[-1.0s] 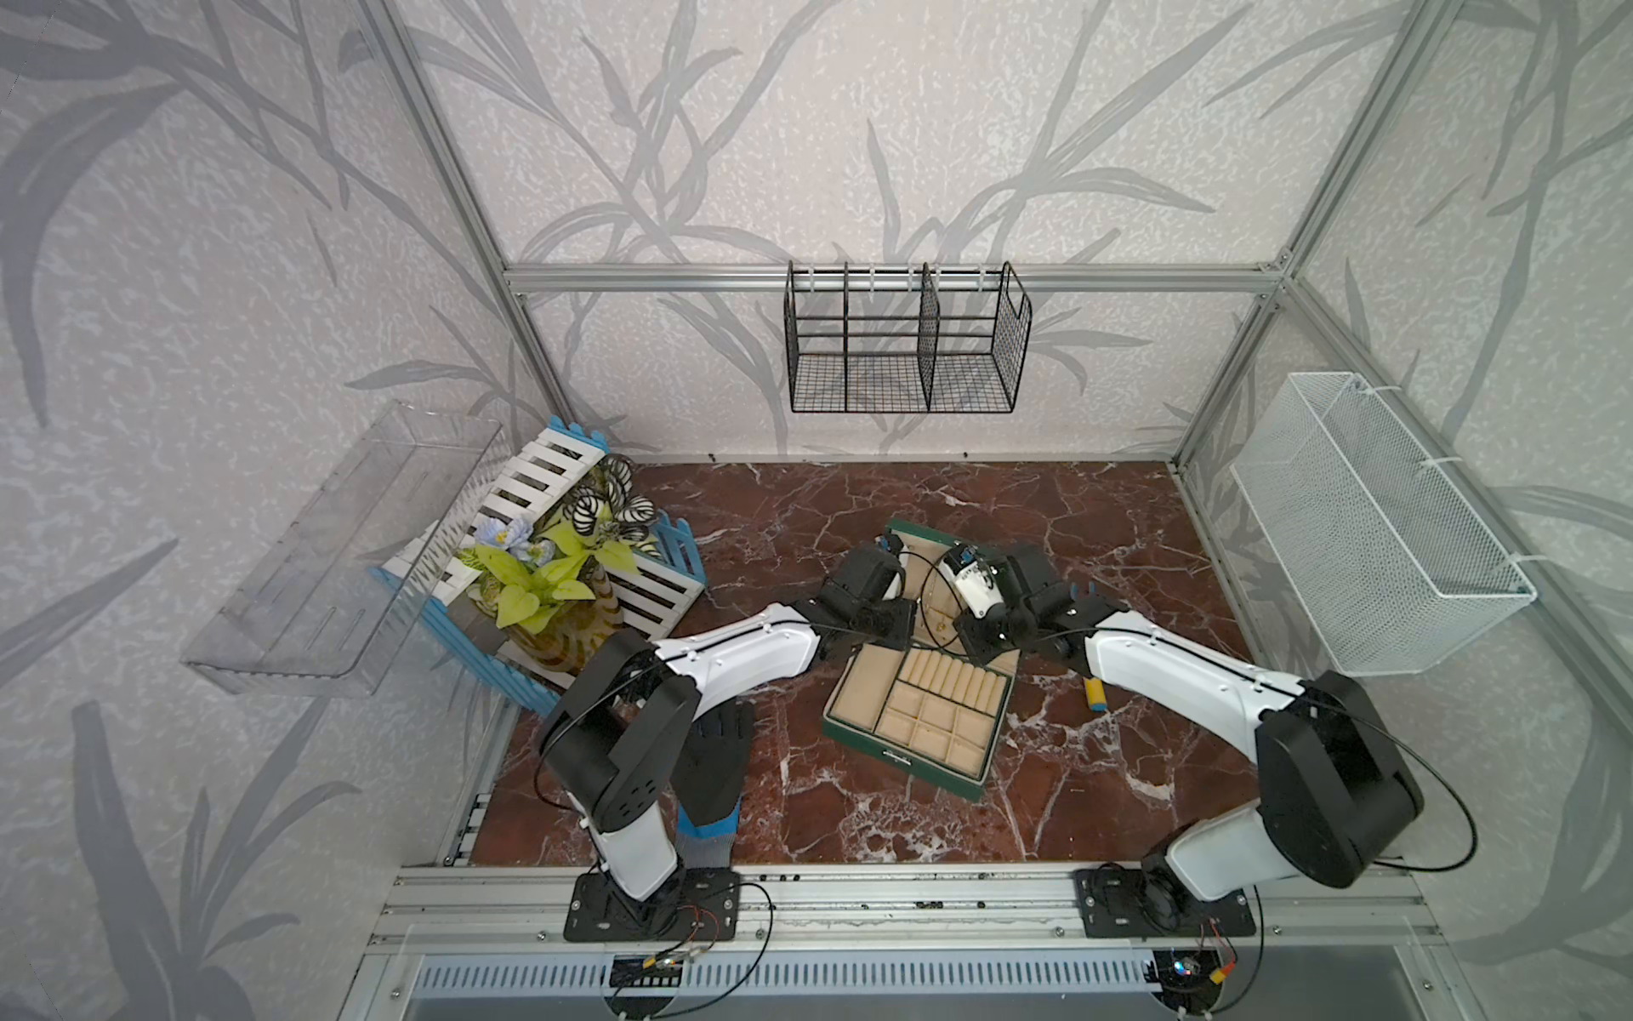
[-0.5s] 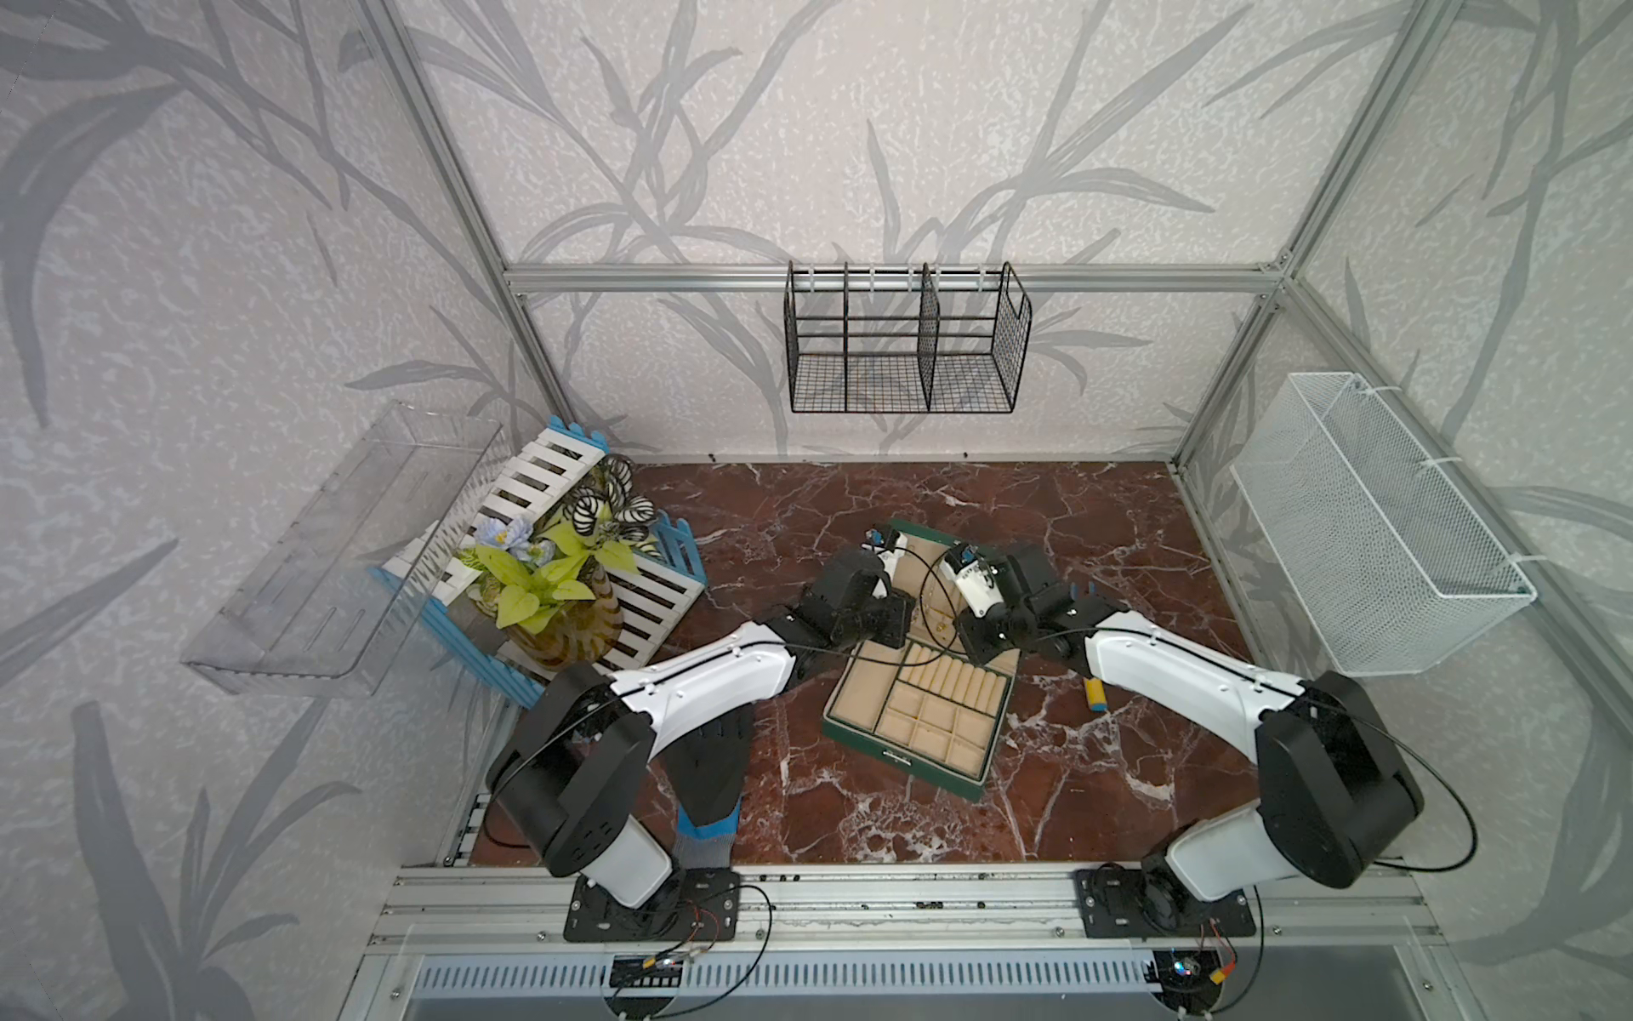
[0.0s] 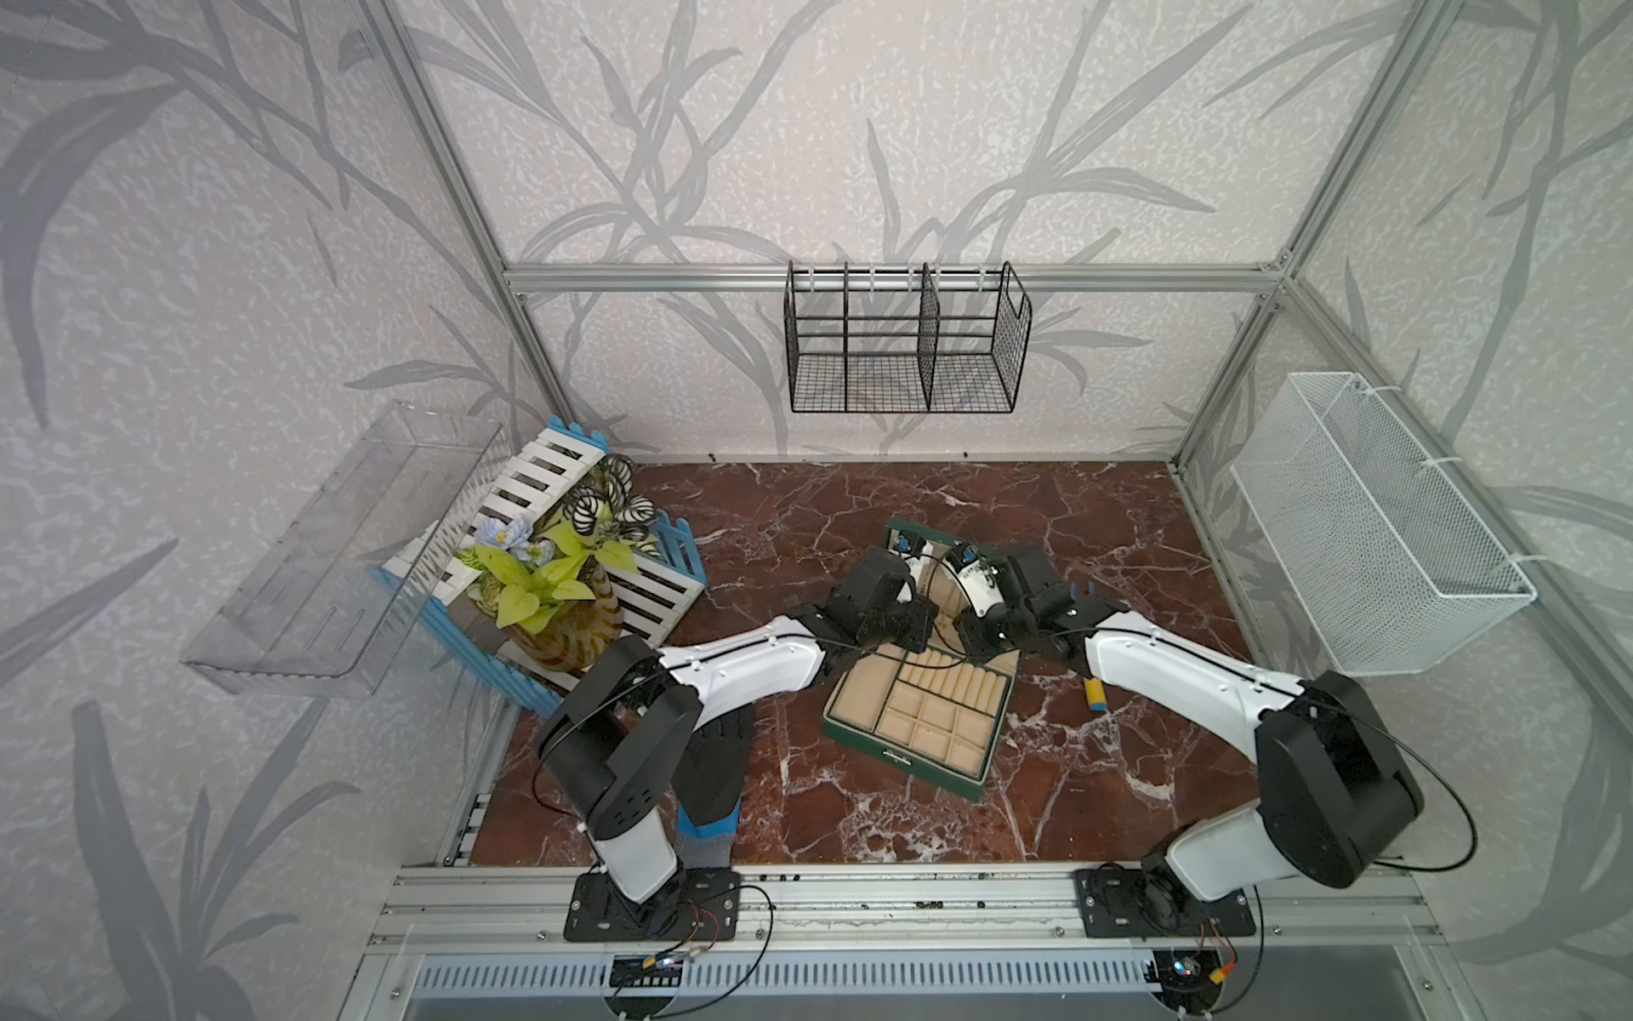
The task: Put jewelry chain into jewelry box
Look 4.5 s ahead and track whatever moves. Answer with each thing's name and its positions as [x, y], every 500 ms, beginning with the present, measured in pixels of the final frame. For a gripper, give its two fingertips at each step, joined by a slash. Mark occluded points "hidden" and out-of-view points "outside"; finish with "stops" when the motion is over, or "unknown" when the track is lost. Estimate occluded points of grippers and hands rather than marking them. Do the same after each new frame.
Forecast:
robot's left gripper: [924, 606]/[934, 609] [925, 601]/[934, 605] [932, 602]/[933, 603] [944, 571]/[945, 572] [942, 579]/[943, 580] [928, 586]/[942, 591] [851, 571]/[898, 588] [660, 589]/[729, 575] [634, 588]/[703, 579] [648, 600]/[714, 596]
robot's right gripper: [954, 626]/[956, 625] [954, 626]/[955, 625] [954, 627]/[955, 626] [954, 627]/[956, 626] [954, 627]/[956, 626] [947, 624]/[959, 616] [972, 628]/[1003, 606] [1124, 597]/[1181, 624] [1091, 598]/[1150, 612] [1066, 596]/[1124, 597]

